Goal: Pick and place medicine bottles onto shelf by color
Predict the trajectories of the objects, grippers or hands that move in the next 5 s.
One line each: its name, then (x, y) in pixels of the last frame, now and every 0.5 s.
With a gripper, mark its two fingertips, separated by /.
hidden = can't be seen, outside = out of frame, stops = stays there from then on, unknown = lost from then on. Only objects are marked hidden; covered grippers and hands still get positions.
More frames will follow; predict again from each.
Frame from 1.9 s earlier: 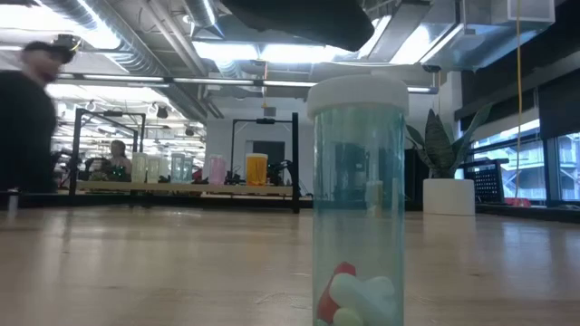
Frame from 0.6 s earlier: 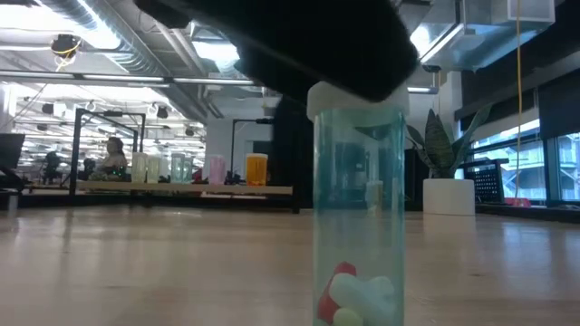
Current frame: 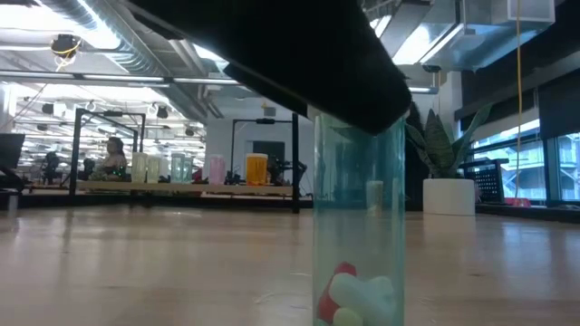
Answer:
teal pill bottle: (359, 205) (358, 205) (341, 157) (307, 37) hidden (188, 71) (157, 95) (154, 125) (165, 145) (166, 157) (167, 159)
robot's left gripper: (385, 142)/(387, 122) (383, 136)/(381, 121) (381, 130)/(379, 114) outside outside (190, 55)/(200, 54) (162, 85)/(172, 87) (157, 114)/(166, 114) (168, 134)/(177, 135) (167, 146)/(177, 146) (167, 146)/(177, 147)

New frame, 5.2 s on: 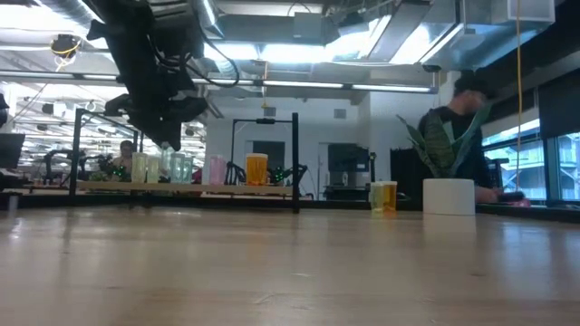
robot's left gripper: (169, 148)/(178, 149) (171, 152)/(180, 154) (170, 153)/(180, 154) (170, 152)/(180, 154) (169, 152)/(180, 154) (168, 152)/(181, 154) (169, 148)/(182, 150) (171, 128)/(183, 128) (198, 64)/(203, 60) outside outside

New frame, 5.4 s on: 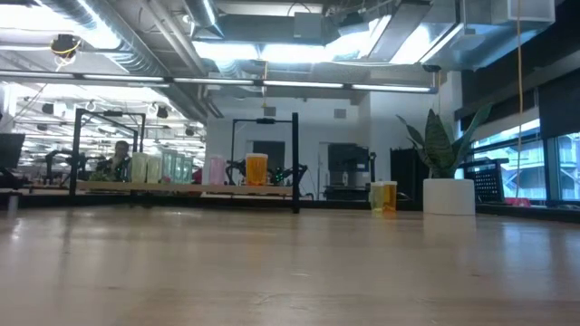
pink pill bottle: hidden hidden hidden hidden hidden hidden hidden hidden hidden (355, 74) (339, 139)
robot's right gripper: outside outside outside outside outside outside outside outside outside (388, 22)/(387, 36) (339, 131)/(340, 136)

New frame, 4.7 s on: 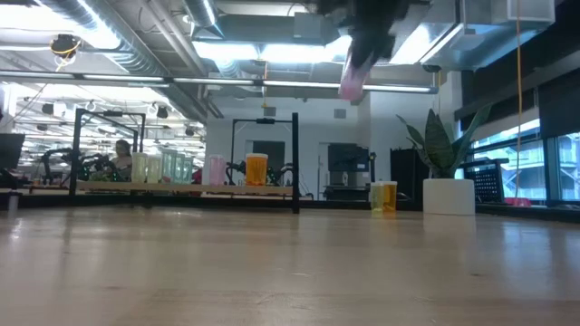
pink pill bottle: (355, 74) (333, 154) (320, 185) (317, 196) stops
robot's left gripper: outside outside (221, 7)/outside (221, 7)/outside (220, 7)/outside (215, 14)/outside (197, 35)/(192, 21) (262, 73)/(258, 62) (318, 129)/(316, 127) (323, 155)/(322, 154) (323, 156)/(323, 153)
robot's right gripper: (356, 64)/(357, 75) (331, 154)/(331, 158) (320, 188)/(321, 189) (315, 193)/(315, 194) (314, 190)/(315, 192) (299, 136)/(300, 144) (321, 41)/(319, 54) outside outside outside outside

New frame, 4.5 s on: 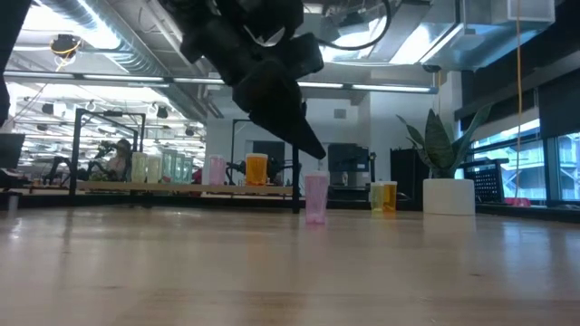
pink pill bottle: (316, 197) (316, 197) (316, 197) (316, 197) (316, 197) (316, 197) (317, 197) (310, 187) (267, 123) (235, 115) (216, 129)
robot's left gripper: (323, 155)/(322, 154) (323, 156)/(323, 153) (318, 160)/(319, 157) (318, 160)/(318, 157) (316, 180)/(316, 178) (320, 185)/(321, 184) (322, 184)/(322, 183) (318, 182)/(320, 180) (274, 109)/(277, 105) (224, 102)/(231, 100) (213, 119)/(221, 118)

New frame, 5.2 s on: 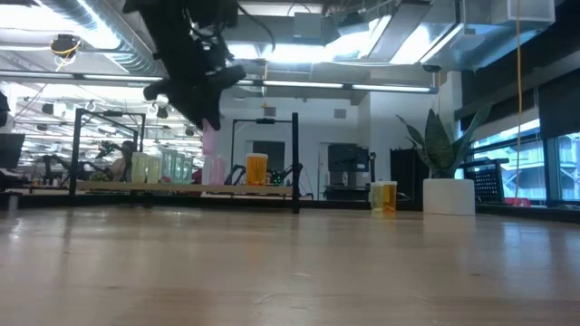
pink pill bottle: (210, 137) (206, 151) (206, 157) (206, 163) stops
robot's left gripper: (210, 129)/(218, 128) (205, 143)/(214, 143) (207, 156)/(215, 157) (207, 154)/(215, 155) (207, 157)/(215, 158) (208, 157)/(216, 157) (207, 157)/(216, 157) (205, 157)/(218, 157) (205, 154)/(219, 154) (220, 131)/(232, 130) (255, 56)/(259, 51)

